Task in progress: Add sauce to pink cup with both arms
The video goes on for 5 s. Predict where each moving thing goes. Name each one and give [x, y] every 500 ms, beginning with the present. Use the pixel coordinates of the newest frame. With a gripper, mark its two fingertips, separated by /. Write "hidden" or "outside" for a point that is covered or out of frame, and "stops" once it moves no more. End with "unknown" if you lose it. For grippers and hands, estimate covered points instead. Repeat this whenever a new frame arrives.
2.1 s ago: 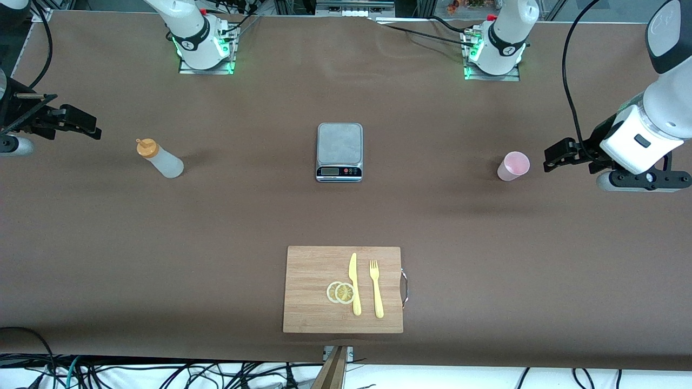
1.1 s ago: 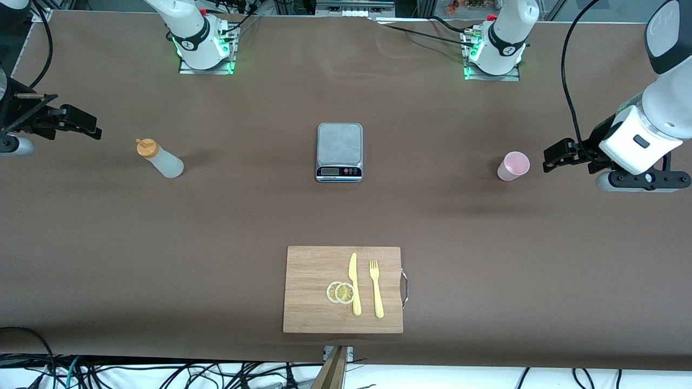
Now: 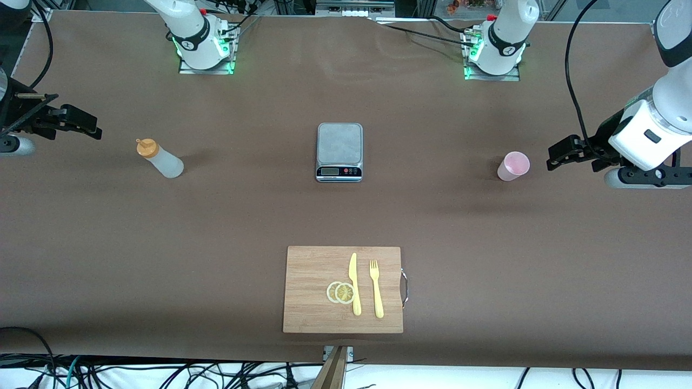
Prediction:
pink cup: [514, 166] [514, 166] [514, 166] [514, 166] [514, 166] [514, 166] [514, 166] [514, 166] [508, 170] [500, 176] [450, 166]
robot's left gripper: [550, 166]/[591, 167] [542, 180]/[580, 179] [551, 186]/[585, 185] [542, 184]/[573, 184] [527, 174]/[555, 174] [520, 165]/[547, 166] [516, 163]/[543, 166] [514, 163]/[537, 166] [522, 165]/[526, 166] [514, 176]/[515, 176] [435, 161]/[436, 162]

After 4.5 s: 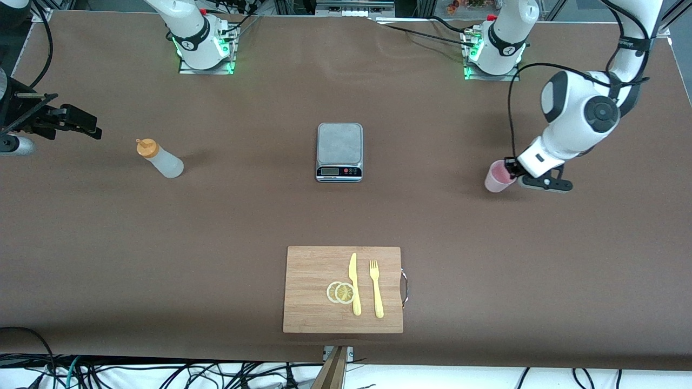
pink cup: [500, 176] [446, 165] [392, 153] [342, 142] [335, 134] stops
robot's left gripper: [511, 176]/[512, 176] [429, 159]/[430, 159] [374, 145]/[375, 145] [353, 135]/[354, 135] [346, 127]/[347, 126] [342, 130]/[345, 130] [330, 133]/[352, 131] [343, 129]/[375, 127] [399, 148]/[434, 147] [478, 162]/[515, 162] [547, 157]/[587, 161]
robot's right gripper: [56, 136]/[98, 135] [56, 136]/[98, 135] [56, 136]/[98, 135] [56, 136]/[98, 135] [56, 136]/[98, 135] [56, 135]/[98, 135] [55, 135]/[98, 135] [55, 135]/[97, 135] [61, 135]/[103, 137] [68, 138]/[109, 139] [33, 141]/[72, 128]

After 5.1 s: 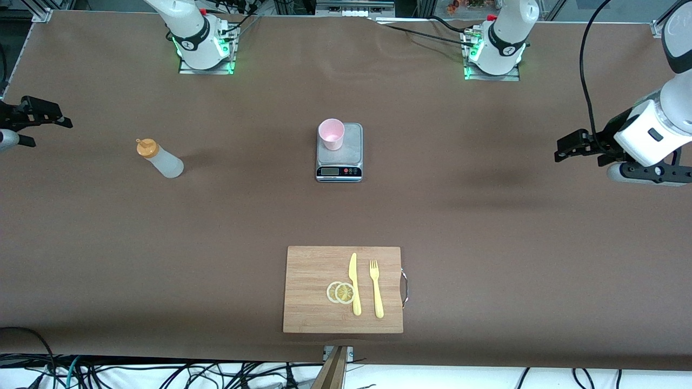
sauce bottle with orange cap: [161, 159] [161, 159] [161, 159] [161, 159] [161, 159] [161, 159] [163, 160] [161, 163] [160, 168] [177, 178] [208, 170]
robot's right gripper: [34, 142]/[69, 125] [64, 150]/[78, 122] [94, 142]/[93, 110] [132, 166]/[129, 136] [146, 170]/[143, 142] [159, 170]/[155, 144] [168, 166]/[165, 148] [172, 163]/[170, 153] [167, 171]/[165, 161] [187, 186]/[185, 174] [211, 179]/[209, 167]

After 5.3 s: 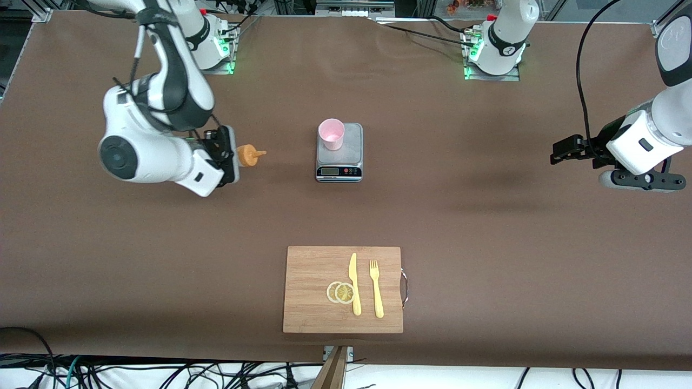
sauce bottle with orange cap: [229, 158] [256, 142] [277, 129] [281, 125] [285, 124] stops
robot's right gripper: [233, 166]/[232, 154] [269, 148]/[268, 137] [281, 136]/[281, 125] [284, 131]/[284, 121] stops

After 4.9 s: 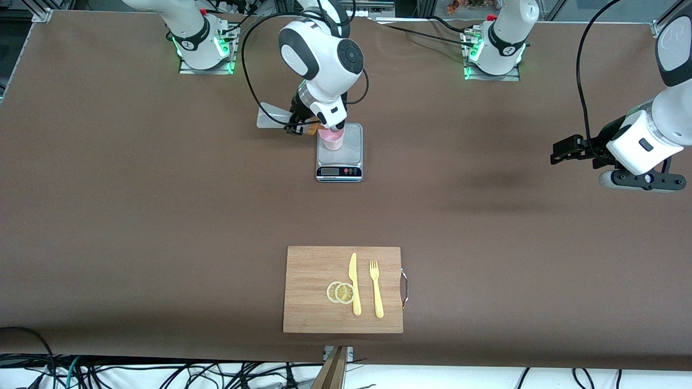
sauce bottle with orange cap: [287, 121] [291, 122] [283, 120] [266, 128] [249, 136] [232, 144] [200, 148] [187, 154] [188, 162] [188, 168] [189, 170]
robot's right gripper: [286, 130]/[288, 120] [291, 131]/[292, 122] [285, 130]/[287, 120] [279, 134]/[283, 123] [258, 146]/[261, 134] [238, 155]/[240, 142] [208, 155]/[209, 142] [193, 157]/[192, 146] [197, 165]/[195, 154] [195, 170]/[193, 160] [196, 174]/[194, 161]

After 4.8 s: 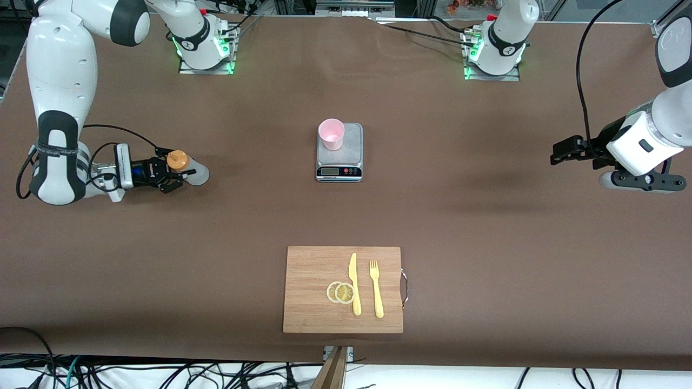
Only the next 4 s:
robot's right gripper: [196, 170]/[194, 160] [194, 178]/[190, 156] [168, 181]/[162, 153] [137, 171]/[127, 140] [127, 168]/[116, 135] [117, 173]/[119, 141] [86, 159]/[107, 135] [63, 137]/[100, 131] [44, 134]/[82, 133]

